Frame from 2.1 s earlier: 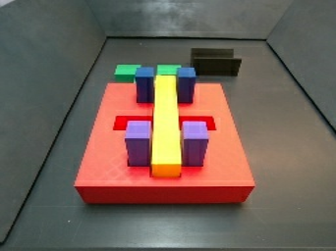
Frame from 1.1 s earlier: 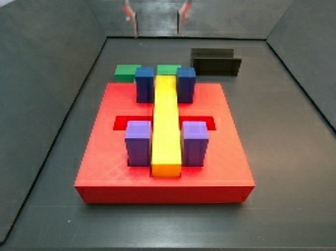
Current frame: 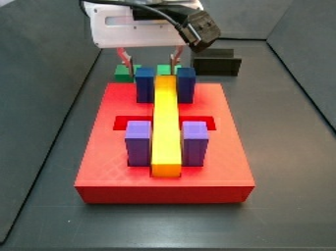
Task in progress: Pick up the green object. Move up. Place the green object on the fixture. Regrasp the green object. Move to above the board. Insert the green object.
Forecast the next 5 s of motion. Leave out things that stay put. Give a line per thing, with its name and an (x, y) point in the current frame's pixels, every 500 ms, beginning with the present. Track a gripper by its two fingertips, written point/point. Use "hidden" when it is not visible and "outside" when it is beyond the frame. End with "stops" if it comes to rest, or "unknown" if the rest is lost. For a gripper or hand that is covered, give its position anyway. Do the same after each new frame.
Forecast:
green bridge-shaped block: (148, 78) (148, 78) (148, 78) (148, 78) (148, 78) (144, 78) (144, 77) (144, 69) (146, 57) (159, 49) (176, 36)
gripper: (171, 73)/(133, 75) (168, 82)/(132, 83) (168, 86)/(132, 88) (167, 89)/(131, 91) (156, 91)/(140, 91) (153, 89)/(137, 90) (154, 88)/(139, 89) (155, 84)/(139, 84) (152, 69)/(135, 69) (168, 56)/(151, 58) (186, 40)/(169, 41)

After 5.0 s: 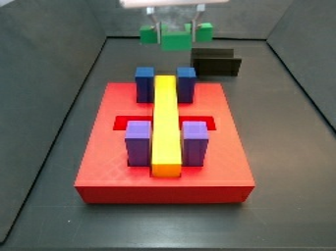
green bridge-shaped block: (176, 36) (192, 28) (200, 23) (208, 19) (213, 17) (212, 28) (218, 34) (221, 42) (218, 48) (215, 52) (215, 52)
gripper: (186, 40)/(169, 41) (200, 28)/(181, 27) (208, 18)/(189, 15) (217, 10)/(198, 10) (224, 6)/(206, 7) (224, 20)/(208, 20) (230, 26)/(214, 26) (235, 36)/(219, 36) (228, 42)/(213, 43) (237, 43)/(203, 44) (242, 18)/(204, 18)

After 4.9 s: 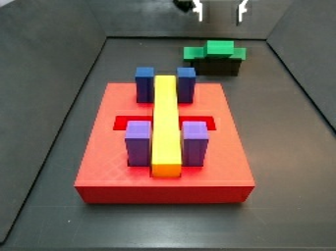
gripper: (238, 23)/(202, 23) (254, 19)/(215, 18) (264, 18)/(226, 17) (267, 15)/(230, 15) (262, 13)/(226, 13) (250, 15)/(214, 14) (245, 31)/(210, 30) (239, 43)/(205, 42) (234, 48)/(201, 48) (227, 51)/(207, 50) (225, 50)/(210, 49)

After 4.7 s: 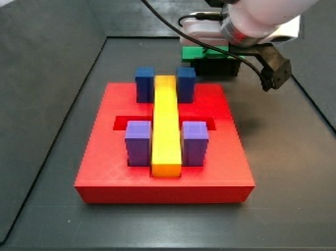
green bridge-shaped block: (214, 51) (214, 47) (215, 43) (215, 38) hidden hidden hidden (176, 0) (176, 0) (176, 23) (172, 58)
gripper: (225, 50)/(210, 50) (225, 50)/(210, 50) (224, 51)/(209, 50) (226, 40)/(211, 40) outside outside outside outside outside outside (188, 38)/(157, 37)

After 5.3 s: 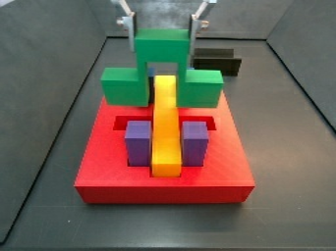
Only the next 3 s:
green bridge-shaped block: (162, 72) (163, 81) (166, 90) (165, 97) (164, 101) (165, 105) (165, 117)
gripper: (175, 50)/(146, 49) (175, 59)/(146, 59) (178, 68)/(151, 69) (176, 78)/(150, 79) (177, 83)/(150, 83) (177, 87)/(151, 87) (178, 106)/(154, 106)

